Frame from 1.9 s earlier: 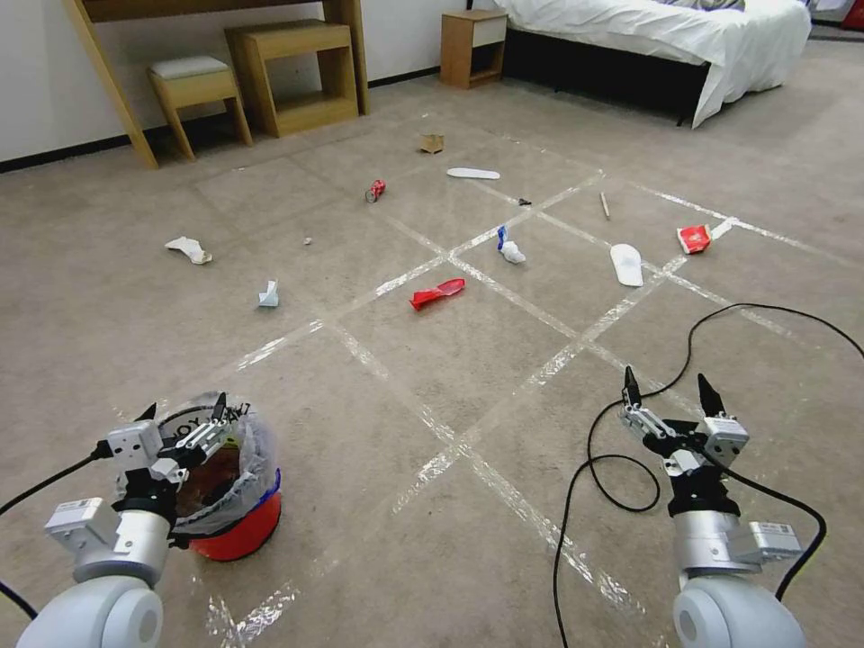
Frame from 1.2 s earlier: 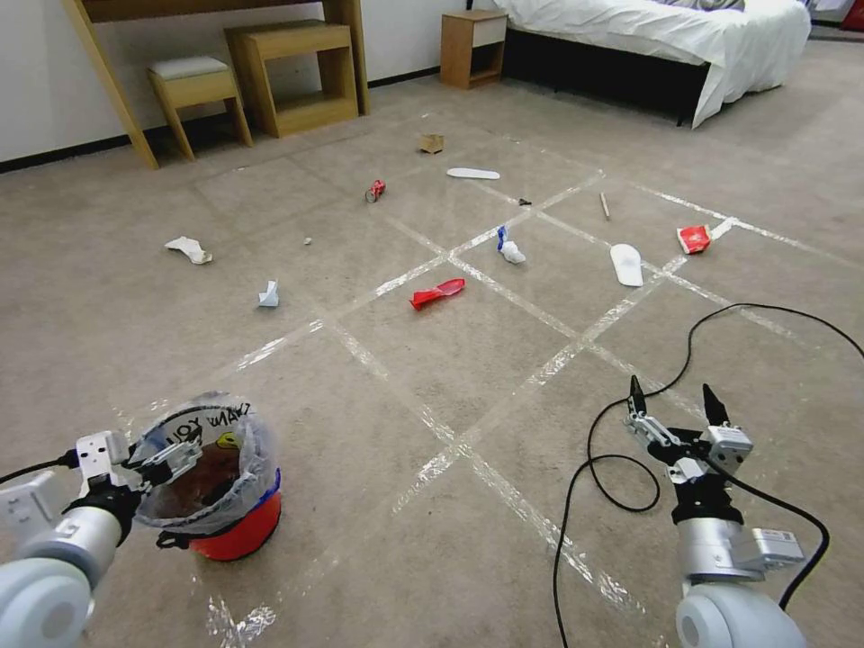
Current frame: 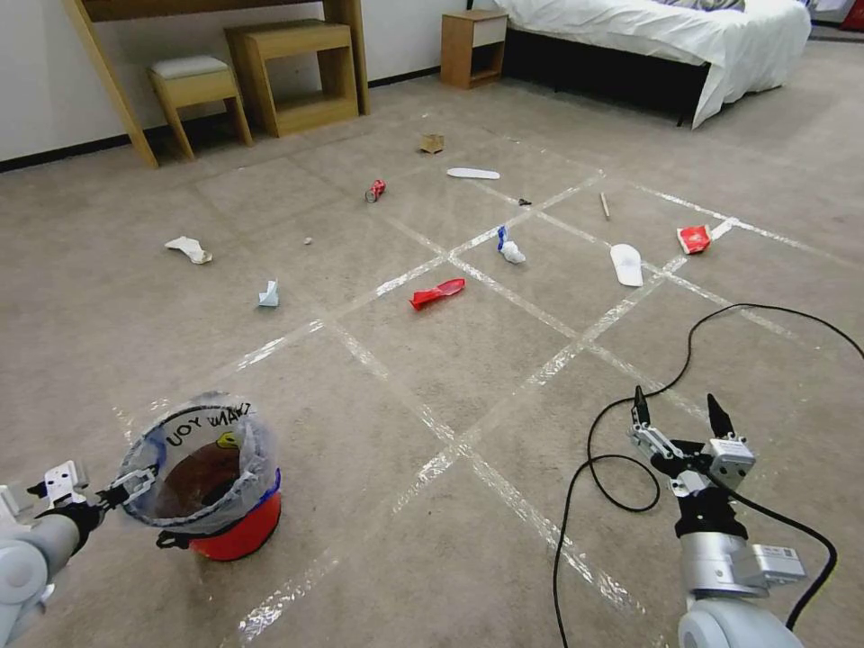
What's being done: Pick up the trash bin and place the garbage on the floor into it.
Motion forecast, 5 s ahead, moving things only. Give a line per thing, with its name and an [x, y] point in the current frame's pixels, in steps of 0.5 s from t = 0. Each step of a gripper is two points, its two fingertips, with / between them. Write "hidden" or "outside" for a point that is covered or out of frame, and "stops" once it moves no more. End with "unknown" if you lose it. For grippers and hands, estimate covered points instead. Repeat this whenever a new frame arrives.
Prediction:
red trash bin with plastic liner: [205, 477] [205, 477] [204, 477] [207, 477] [203, 479] [200, 468] [199, 464] [198, 459] [197, 455] [199, 450] [202, 446]
red plastic wrapper: [437, 293] [437, 293] [437, 293] [437, 293] [437, 293] [437, 293] [437, 293] [437, 293] [437, 293] [437, 306] [436, 320]
blue and white crumpled bag: [510, 247] [510, 247] [510, 247] [510, 247] [510, 247] [510, 247] [510, 247] [510, 247] [510, 247] [511, 257] [513, 267]
robot's left gripper: [103, 496]/[159, 467] [111, 502]/[165, 476] [129, 495]/[163, 480] [150, 490]/[156, 488] [149, 491]/[150, 490] [147, 479]/[148, 479] [134, 456]/[134, 455] [122, 453]/[122, 453] [136, 468]/[136, 468] [140, 463]/[141, 462] [143, 463]/[144, 462]

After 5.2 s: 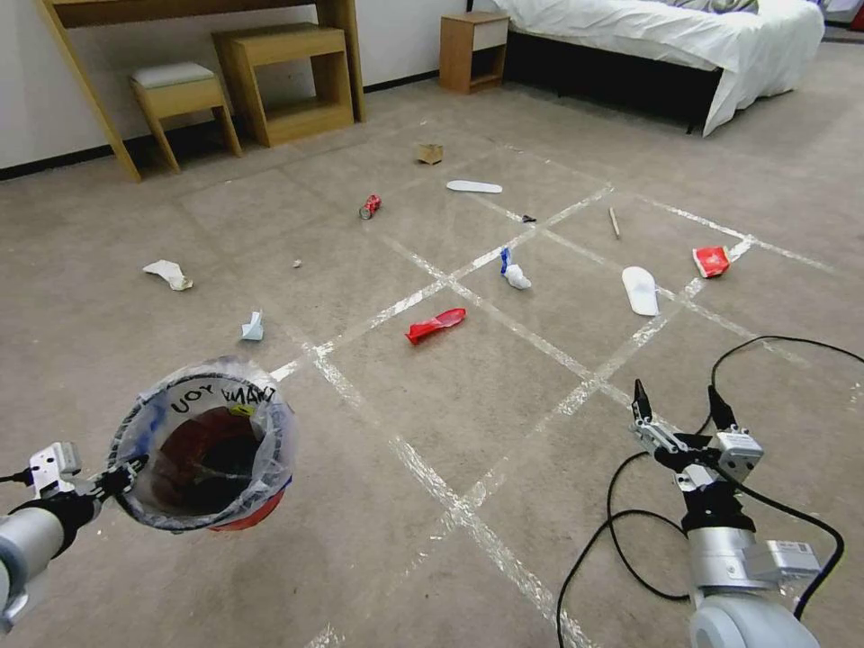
red plastic wrapper: [436, 325] [435, 326] [435, 330] [436, 338] [436, 350] [436, 363] [436, 375] [437, 394] [438, 413] [439, 435] [441, 457]
blue and white crumpled bag: [513, 271] [512, 272] [513, 275] [515, 281] [517, 290] [519, 300] [521, 309] [525, 323] [529, 337] [536, 353] [540, 368]

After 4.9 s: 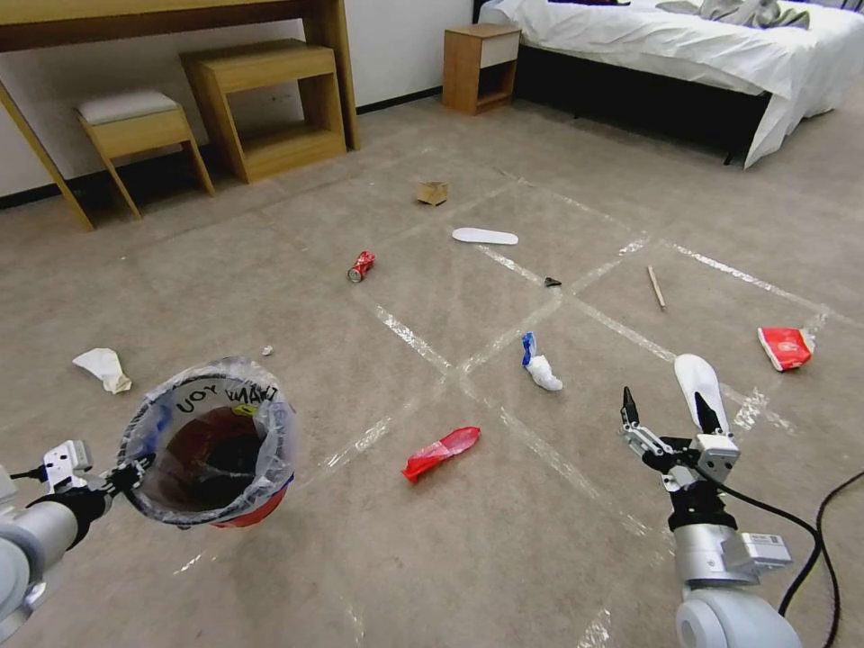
red trash bin with plastic liner: [209, 441] [217, 441] [221, 450] [217, 467] [216, 475] [219, 477] [221, 476] [224, 475] [225, 477] [225, 476] [229, 462]
red plastic wrapper: [441, 454] [440, 471] [440, 471] [440, 471] [440, 471] [440, 471] [439, 472] [438, 472] [436, 473] [436, 470] [456, 416]
robot's left gripper: [152, 459]/[152, 458] [163, 456]/[164, 455] [165, 465]/[166, 464] [162, 481]/[162, 481] [160, 493]/[161, 492] [163, 494]/[164, 494] [164, 494]/[164, 494] [169, 493]/[170, 493] [168, 496]/[169, 496] [172, 497]/[173, 497] [172, 482]/[173, 482]
robot's right gripper: [698, 396]/[627, 390] [679, 406]/[615, 392] [565, 468]/[524, 437] [501, 481]/[465, 450] [466, 484]/[433, 455] [461, 481]/[428, 452] [463, 480]/[430, 454] [451, 472]/[436, 461] [441, 469]/[435, 466] [431, 471]/[431, 471] [467, 417]/[467, 417]

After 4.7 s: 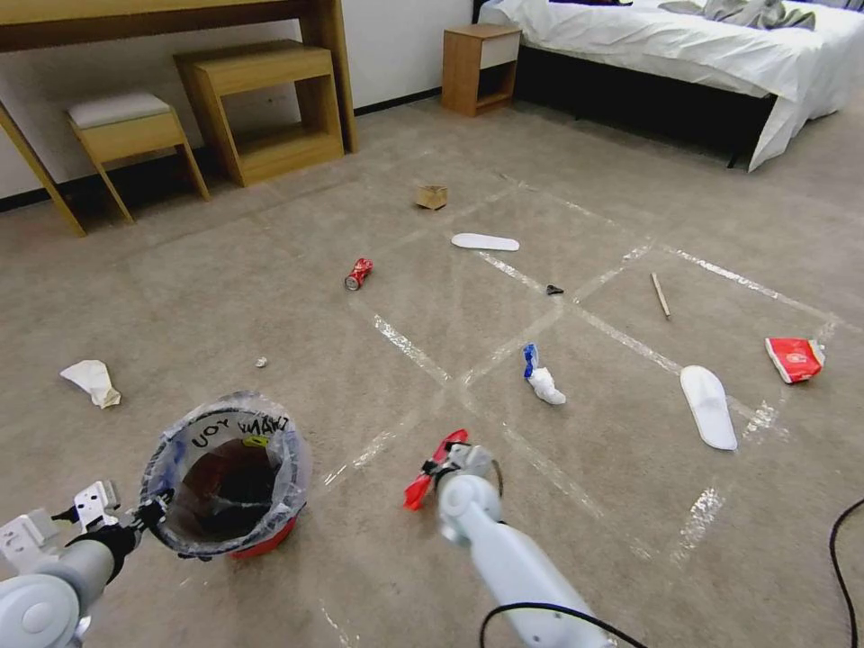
red trash bin with plastic liner: [225, 475] [232, 453] [242, 445] [253, 441] [261, 437] [258, 437] [254, 436] [250, 436] [246, 437] [242, 437] [238, 437]
red plastic wrapper: [436, 468] [469, 382] [415, 344] [341, 318] [277, 302] [260, 325] [242, 348] [233, 381] [230, 419] [227, 458] [224, 468]
robot's left gripper: [171, 493]/[172, 493] [176, 473]/[176, 472] [196, 463]/[196, 463] [204, 453]/[205, 453] [204, 448]/[204, 448] [198, 455]/[198, 455] [194, 453]/[195, 453] [194, 453]/[194, 453] [193, 455]/[193, 455] [183, 457]/[184, 456] [179, 455]/[180, 455]
robot's right gripper: [436, 459]/[436, 459] [473, 379]/[473, 379] [440, 266]/[440, 266] [318, 263]/[317, 263] [257, 309]/[256, 310] [217, 348]/[217, 348] [236, 360]/[231, 367] [244, 349]/[215, 390] [272, 316]/[227, 369] [404, 214]/[357, 235] [659, 173]/[608, 172]

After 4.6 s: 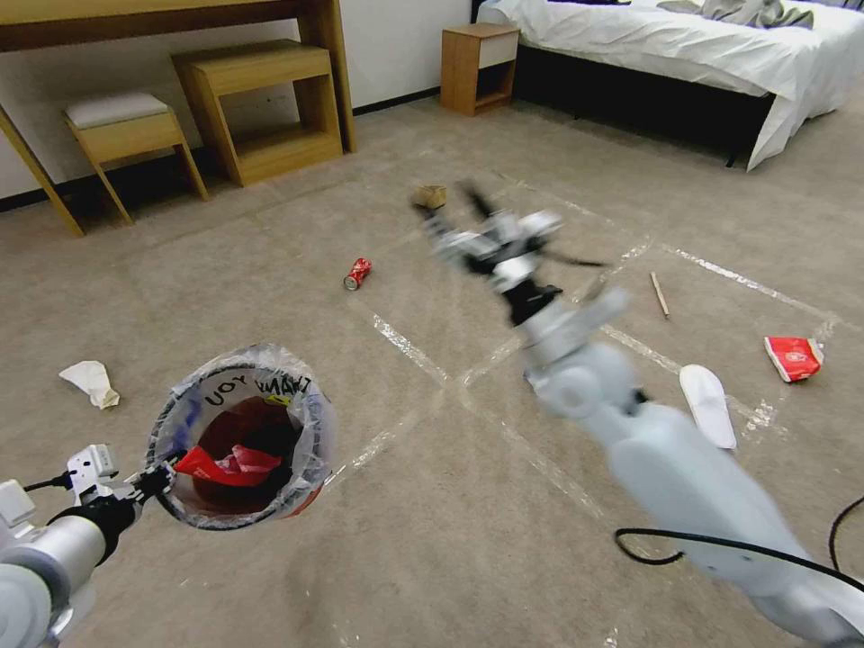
red plastic wrapper: [227, 466] [223, 469] [219, 472] [216, 474] stops
blue and white crumpled bag: [540, 378] [540, 378] [540, 378] [540, 378] [541, 379] [543, 383] [546, 393] [551, 415] [559, 444] [566, 470] [568, 481]
robot's right gripper: [439, 195]/[393, 211] [702, 184]/[646, 181] [783, 282]/[704, 278] [726, 340]/[656, 334] [705, 349]/[635, 347] [699, 353]/[628, 351] [692, 355]/[623, 355] stops

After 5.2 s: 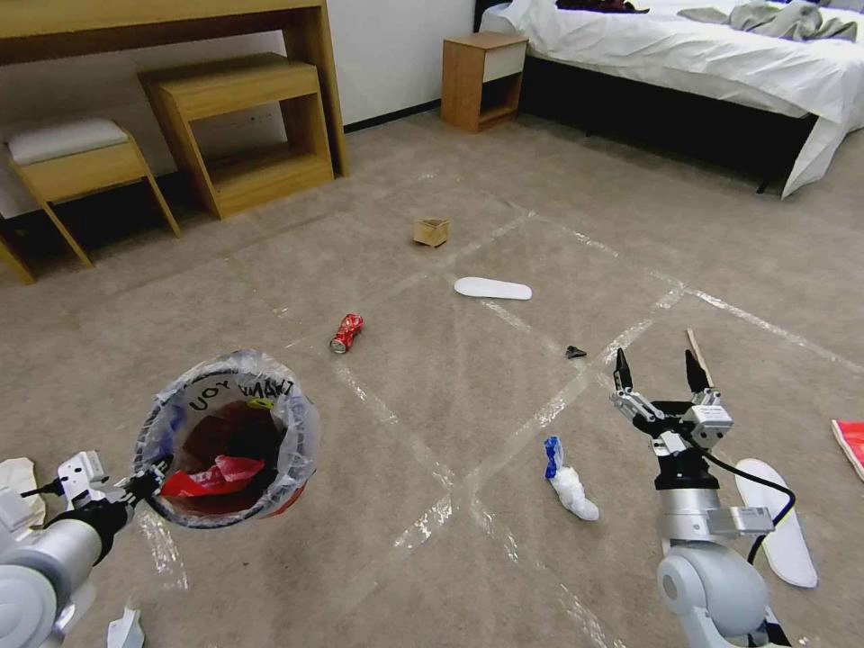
red trash bin with plastic liner: [227, 440] [230, 441] [233, 443] [234, 447] [232, 452] [229, 455] [231, 455] [235, 449] [245, 437] [263, 431] [262, 428]
red plastic wrapper: [213, 477] [217, 478] [221, 480] [220, 485] [218, 490] [216, 492] [217, 492] [221, 485] [233, 473] [247, 465] [247, 461]
blue and white crumpled bag: [568, 481] [568, 481] [568, 481] [568, 481] [568, 481] [568, 480] [569, 471] [560, 412] [515, 306] [397, 269] [321, 301]
robot's left gripper: [169, 460]/[170, 460] [173, 463]/[173, 463] [179, 464]/[179, 464] [178, 470]/[178, 470] [176, 473]/[177, 473] [172, 476]/[172, 476] [176, 475]/[176, 475] [176, 471]/[177, 471] [192, 454]/[193, 453] [207, 445]/[208, 444] [208, 441]/[208, 441]
robot's right gripper: [689, 355]/[621, 352] [684, 413]/[623, 396] [664, 503]/[605, 495] [616, 502]/[566, 501] [595, 494]/[547, 493] [582, 491]/[545, 491] [576, 489]/[565, 489] [566, 435]/[566, 435] [517, 319]/[516, 319] [365, 300]/[364, 300] [325, 333]/[325, 333]

